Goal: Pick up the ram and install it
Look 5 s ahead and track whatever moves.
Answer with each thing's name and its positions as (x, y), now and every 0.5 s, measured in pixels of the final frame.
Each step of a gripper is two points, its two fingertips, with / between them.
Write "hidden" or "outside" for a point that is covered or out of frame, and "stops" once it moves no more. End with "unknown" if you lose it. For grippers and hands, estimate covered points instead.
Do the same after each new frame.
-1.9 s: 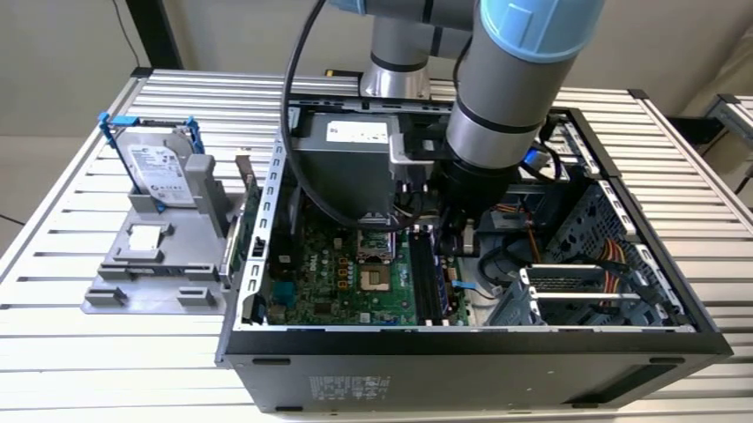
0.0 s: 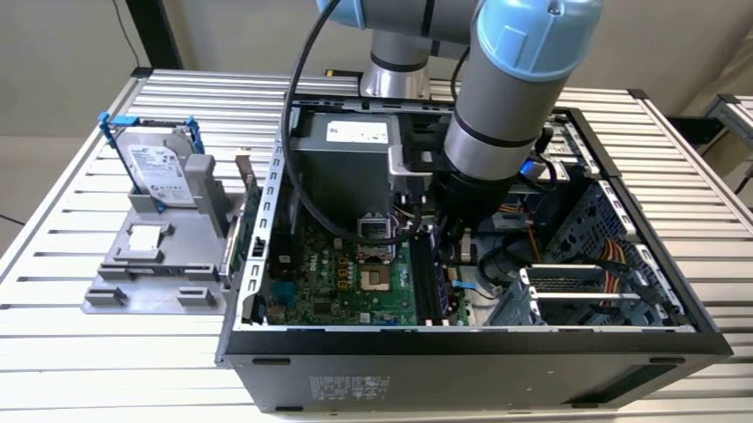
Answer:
gripper: (440, 259)/(440, 259) (440, 259)/(440, 259) (439, 261)/(439, 261) (438, 264)/(438, 264) (439, 261)/(439, 261) (440, 254)/(440, 254) (442, 249)/(442, 249) (442, 249)/(442, 249) (442, 249)/(442, 249) (444, 244)/(444, 244) (446, 237)/(446, 237)

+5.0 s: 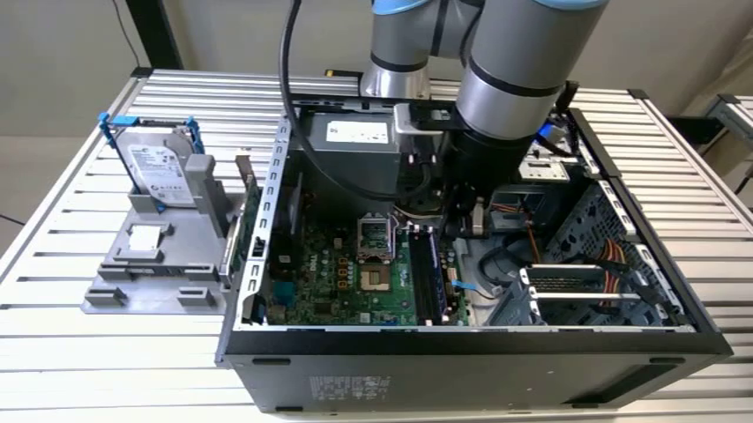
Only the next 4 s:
gripper: (446, 237)/(446, 237) (449, 231)/(449, 231) (450, 226)/(450, 226) (452, 221)/(452, 221) (454, 216)/(454, 216) (455, 214)/(455, 214) stops

